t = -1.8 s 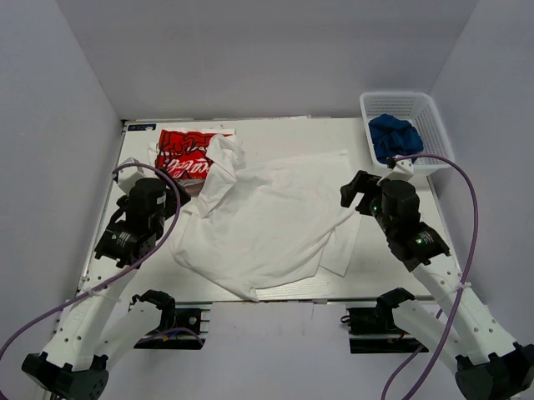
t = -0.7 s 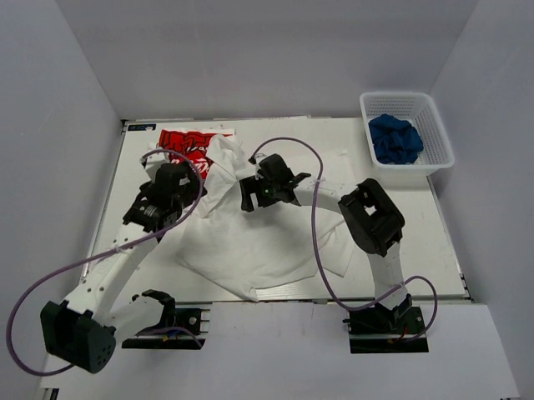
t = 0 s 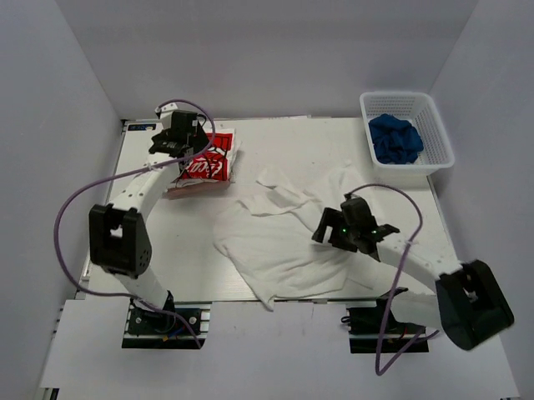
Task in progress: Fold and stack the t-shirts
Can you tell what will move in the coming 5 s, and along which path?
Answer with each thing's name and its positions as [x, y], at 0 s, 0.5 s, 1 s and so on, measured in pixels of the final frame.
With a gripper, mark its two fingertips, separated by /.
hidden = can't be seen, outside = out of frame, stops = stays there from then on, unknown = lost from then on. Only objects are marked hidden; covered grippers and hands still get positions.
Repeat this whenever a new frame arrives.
white t-shirt with robot arm print: [300, 235] [306, 237] [310, 238] [310, 238] [310, 238] [310, 238] [312, 236] [292, 212] [289, 208] stops
folded shirt stack with red Coca-Cola print: [197, 160] [182, 149] [167, 138] [154, 134] stops
robot's left gripper: [176, 157]/[200, 144] [176, 165]/[198, 154] [146, 147]/[165, 135] [134, 142]/[154, 130] [150, 137]/[174, 125] [220, 224]/[244, 220] [239, 217]/[239, 217] [218, 172]/[225, 171] [188, 219]/[213, 208] [214, 246]/[234, 238] [209, 251]/[232, 241]
robot's right gripper: [313, 237]/[335, 243] [320, 238]/[344, 242] [314, 231]/[338, 235] [309, 221]/[332, 223] [324, 211]/[349, 215] [351, 223]/[376, 231] [350, 222]/[374, 231] [347, 222]/[372, 229] [307, 253]/[330, 246] [310, 278]/[325, 272] [327, 271]/[327, 271]

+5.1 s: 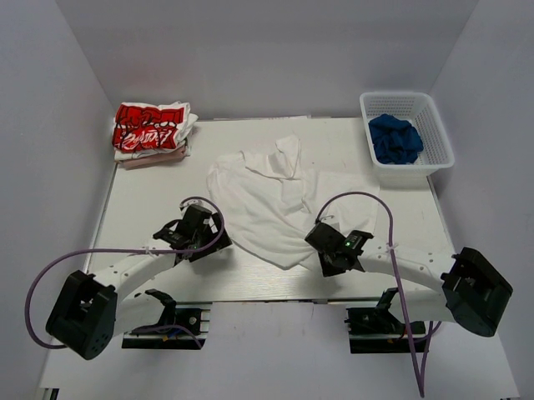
white t-shirt with robot arm print: [289, 207] [288, 200] [285, 185] [282, 169] [279, 204] [279, 230] [282, 229] [282, 229] [284, 227] stops
robot's left gripper: [207, 253]/[230, 243] [217, 241]/[222, 239] [210, 208]/[210, 208] [176, 122]/[176, 122] [114, 133]/[114, 133] [230, 143]/[235, 143] [223, 154]/[248, 155] [218, 186]/[242, 188] [213, 188]/[236, 189] [216, 195]/[239, 199] [208, 176]/[227, 178]
robot's right gripper: [328, 270]/[328, 270] [328, 259]/[328, 259] [342, 207]/[342, 207] [404, 128]/[404, 128] [452, 113]/[452, 113] [348, 133]/[348, 133] [321, 169]/[346, 168] [315, 211]/[338, 213] [328, 212]/[351, 217] [334, 210]/[357, 217] [336, 210]/[359, 218]

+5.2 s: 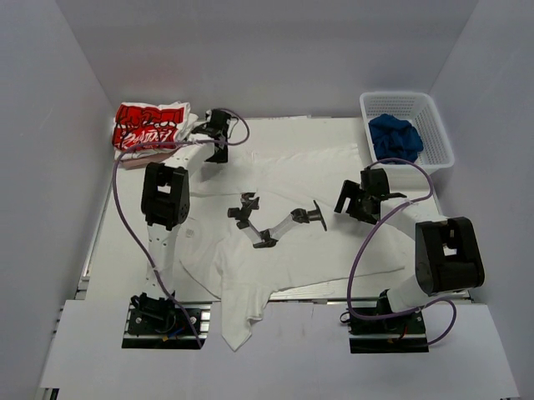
white t-shirt with robot arm print: [285, 225] [285, 225] [285, 225] [285, 225] [285, 224] [284, 223] [284, 223] [282, 223] [280, 194] [279, 185] [279, 183]
robot's left gripper: [199, 161]/[216, 162] [222, 173]/[244, 174] [236, 185]/[255, 188] [238, 185]/[238, 185] [226, 169]/[226, 169] [187, 120]/[210, 121] [193, 160]/[219, 158] [194, 200]/[218, 196] [203, 162]/[226, 160] [196, 162]/[220, 160] [202, 221]/[225, 213]
robot's right gripper: [337, 210]/[359, 218] [337, 211]/[359, 218] [337, 211]/[359, 218] [337, 211]/[359, 218] [337, 210]/[359, 218] [336, 213]/[358, 219] [338, 209]/[361, 215] [334, 192]/[357, 198] [332, 172]/[355, 177] [321, 166]/[344, 165] [272, 226]/[292, 218]

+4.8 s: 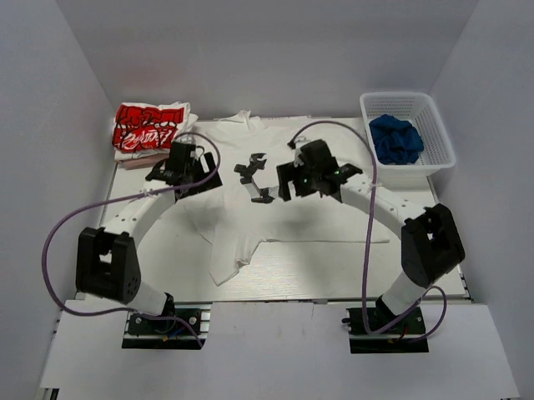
white t-shirt with robot arm print: [279, 183] [279, 183] [279, 187] [279, 188] [279, 188] [279, 188] [278, 193] [277, 197] [276, 200] [277, 197] [278, 183]
robot's left gripper: [196, 191]/[220, 183] [209, 226]/[231, 217] [185, 233]/[209, 222] [187, 218]/[211, 207] [214, 275]/[239, 267] [228, 291]/[239, 288] [218, 286]/[218, 286] [207, 293]/[207, 293] [209, 289]/[209, 289] [234, 222]/[234, 222] [217, 179]/[217, 179]
robot's right gripper: [280, 193]/[303, 186] [278, 239]/[299, 233] [295, 235]/[317, 233] [300, 233]/[322, 230] [336, 212]/[360, 220] [369, 217]/[391, 231] [376, 225]/[395, 240] [374, 235]/[382, 241] [375, 252]/[375, 252] [371, 233]/[371, 233] [375, 204]/[375, 204]

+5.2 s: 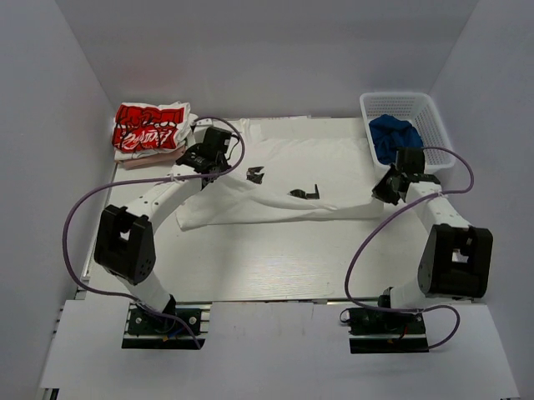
white t-shirt with robot arm print: [278, 177] [278, 173] [278, 173] [277, 179] [274, 206] [274, 217] stops
robot's left gripper: [216, 165]/[216, 165] [200, 142]/[223, 135] [198, 183]/[222, 176] [195, 205]/[218, 197] [187, 244]/[211, 231] [189, 205]/[214, 193] [218, 151]/[234, 152] [221, 163]/[234, 165] [223, 163]/[223, 163] stops
robot's right gripper: [375, 195]/[375, 195] [369, 182]/[382, 192] [340, 189]/[363, 197] [342, 200]/[365, 209] [351, 234]/[374, 246] [352, 210]/[376, 220] [347, 169]/[370, 180] [343, 168]/[366, 177] [340, 162]/[362, 172] [342, 164]/[361, 174] [346, 168]/[354, 172]

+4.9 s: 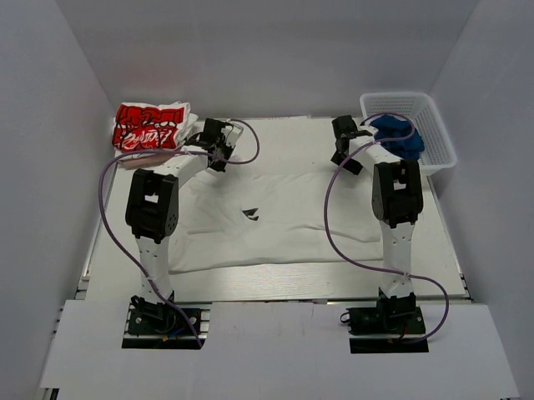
white t-shirt with robot arm print: [274, 217] [274, 218] [274, 222] [275, 229] [275, 232] [275, 233] [275, 233] [287, 211] [276, 204] stops
robot's left gripper: [221, 167]/[221, 167] [220, 164]/[220, 164] [212, 180]/[212, 180] [203, 203]/[203, 203] [204, 213]/[204, 213] [199, 253]/[222, 244] [214, 234]/[236, 224] [242, 166]/[262, 156] [279, 139]/[293, 131] [268, 131]/[286, 125] [237, 216]/[259, 211]
robot's right gripper: [343, 166]/[356, 173] [354, 179]/[354, 179] [361, 183]/[361, 183] [369, 197]/[369, 197] [371, 198]/[371, 198] [364, 203]/[386, 215] [332, 201]/[355, 208] [311, 229]/[333, 232] [269, 288]/[283, 272] [273, 270]/[289, 253] [291, 273]/[314, 266]

